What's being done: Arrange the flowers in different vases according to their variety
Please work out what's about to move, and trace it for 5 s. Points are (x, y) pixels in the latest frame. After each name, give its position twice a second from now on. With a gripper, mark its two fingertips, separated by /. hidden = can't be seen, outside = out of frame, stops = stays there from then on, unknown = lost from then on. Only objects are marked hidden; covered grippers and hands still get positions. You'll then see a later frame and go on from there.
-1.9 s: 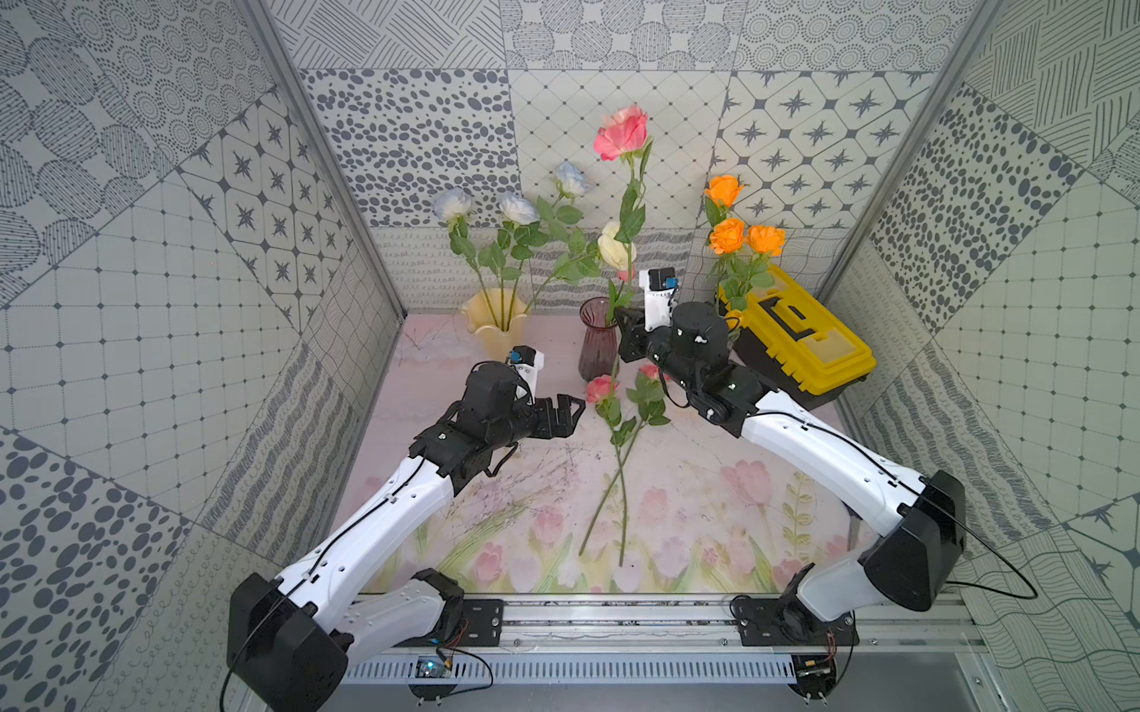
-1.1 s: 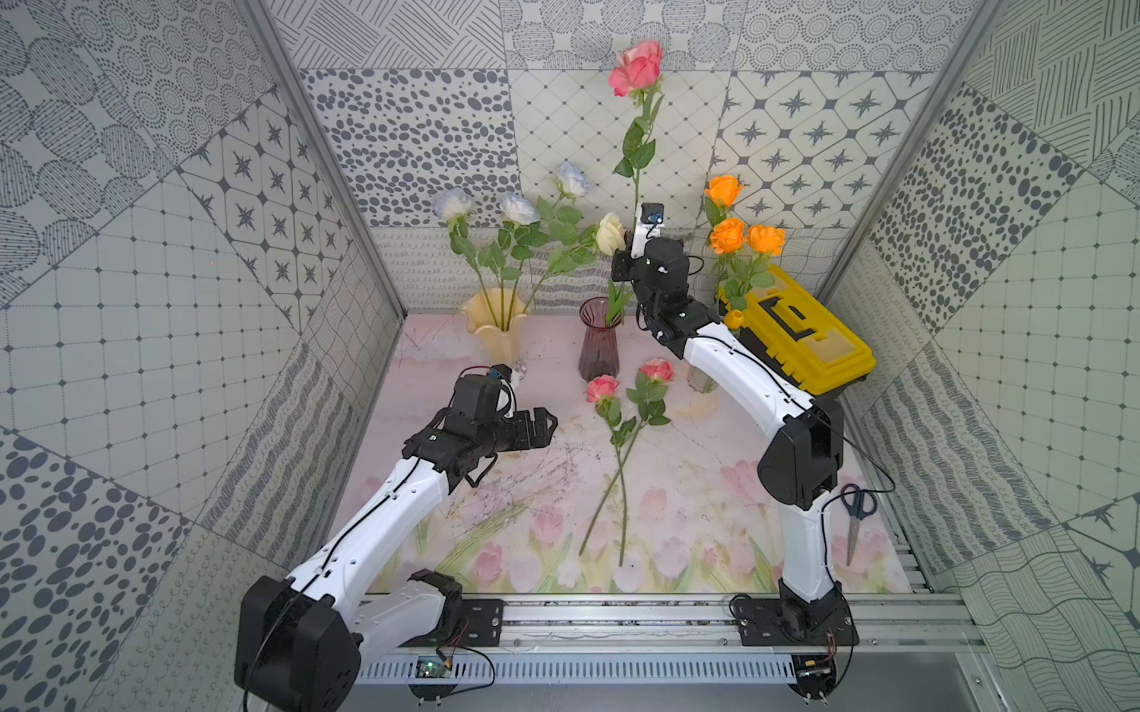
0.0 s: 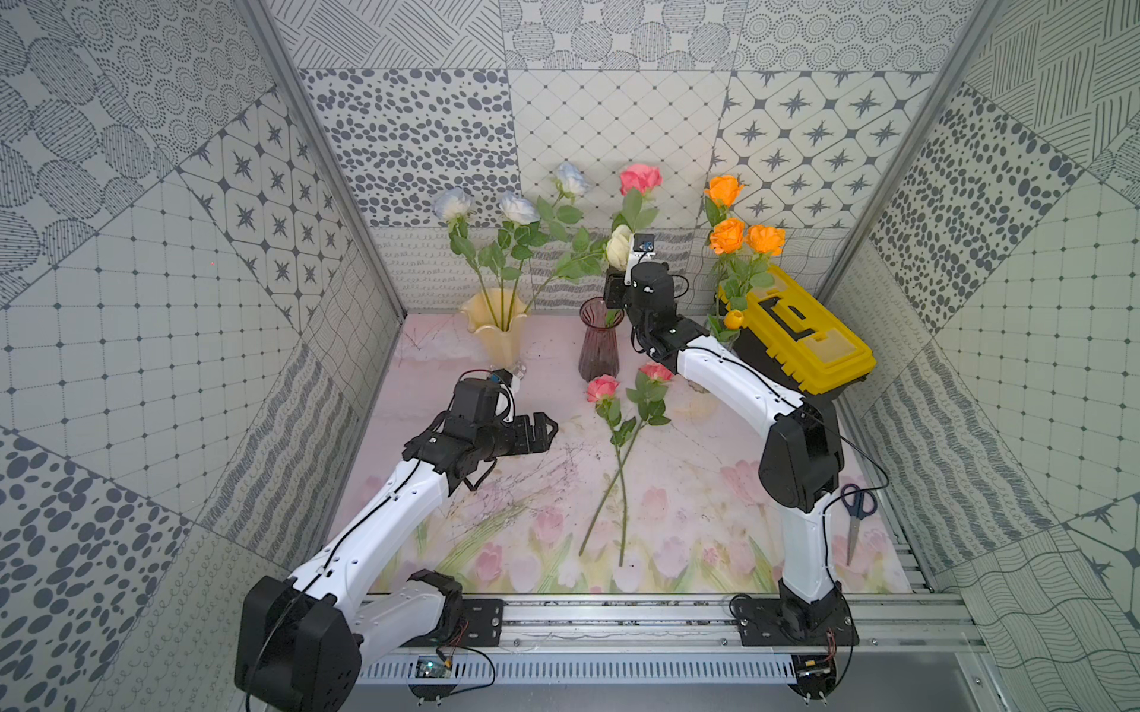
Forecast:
pink rose: (632, 438) (632, 438) (632, 438) (632, 438) (632, 438) (632, 438) (632, 438) (634, 438) (642, 417) (654, 365) (695, 230)
robot's right gripper: (608, 267)/(633, 267) (608, 274)/(639, 274) (613, 325)/(644, 323) (630, 398)/(658, 398) (628, 441)/(646, 445) (625, 450)/(638, 455) (623, 450)/(636, 456) (630, 449)/(634, 452) (641, 443)/(643, 444) (648, 392)/(651, 392) (672, 282)/(675, 283)

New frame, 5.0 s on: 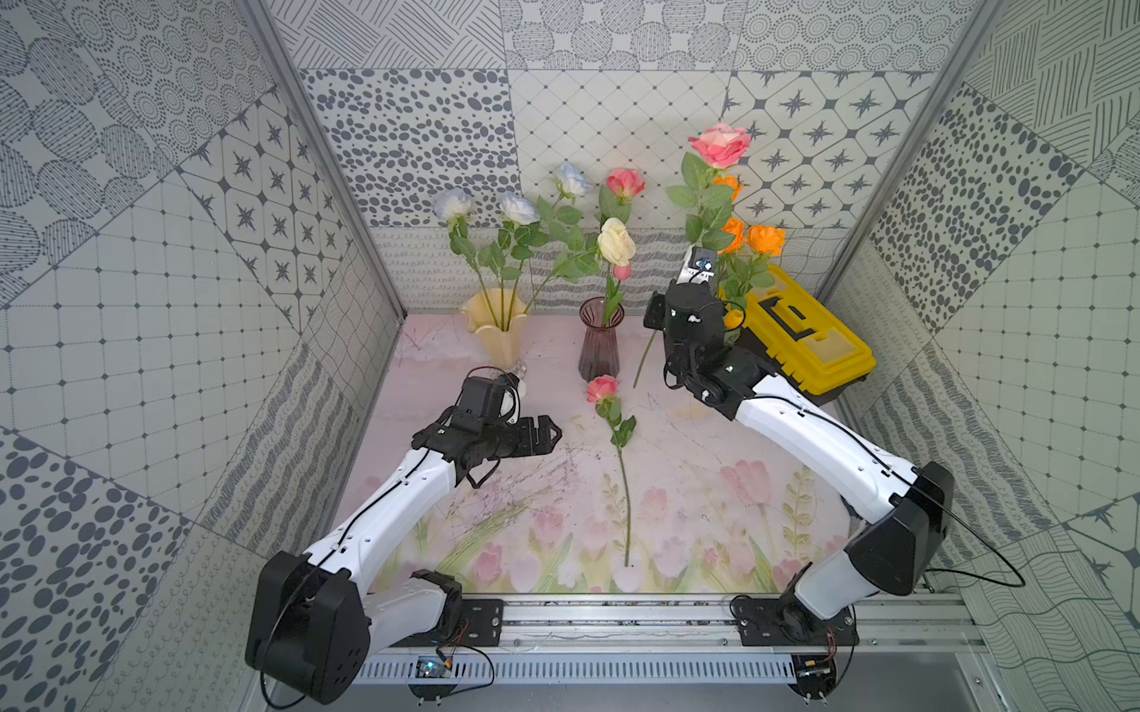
pink rose: (695, 230) (695, 142) (652, 191) (647, 254) (647, 268) stops
pink rose: (618, 452) (618, 452) (618, 452) (618, 452) (618, 452) (618, 452) (618, 452) (618, 452) (618, 452) (622, 444) (632, 405)
robot's right gripper: (672, 282)/(675, 283) (663, 198)/(666, 199) (639, 224)/(642, 224) (618, 266)/(642, 270) (623, 287)/(649, 292) (625, 356)/(650, 358) (610, 425)/(632, 424) (615, 467)/(633, 464) (616, 469)/(626, 467) (622, 469)/(624, 469) (633, 429)/(635, 429)

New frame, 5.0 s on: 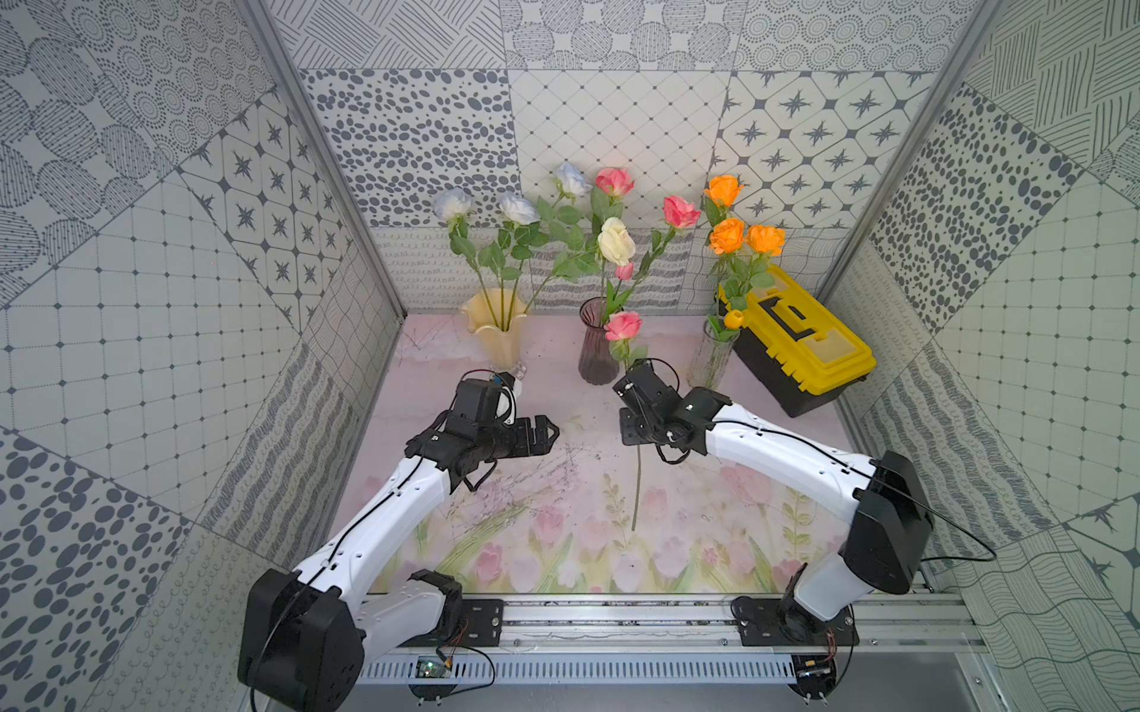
pink rose: (632, 402) (647, 272) (639, 164) (620, 214) (602, 264) (604, 300) (613, 321) stops
robot's left gripper: (518, 436)/(557, 431) (518, 435)/(557, 431) (518, 435)/(557, 430) (518, 434)/(557, 430) (518, 434)/(557, 430) (518, 435)/(557, 430) (515, 438)/(554, 434) (506, 434)/(547, 435) (490, 432)/(532, 438) (476, 430)/(517, 434) (476, 425)/(516, 427)
robot's right gripper: (634, 424)/(636, 423) (637, 313)/(639, 313) (629, 202)/(632, 202) (613, 234)/(616, 234) (604, 278)/(624, 278) (610, 284)/(642, 285) (633, 344)/(681, 342) (681, 393)/(726, 392) (734, 408)/(779, 413) (738, 406)/(782, 411) (730, 407)/(772, 410)

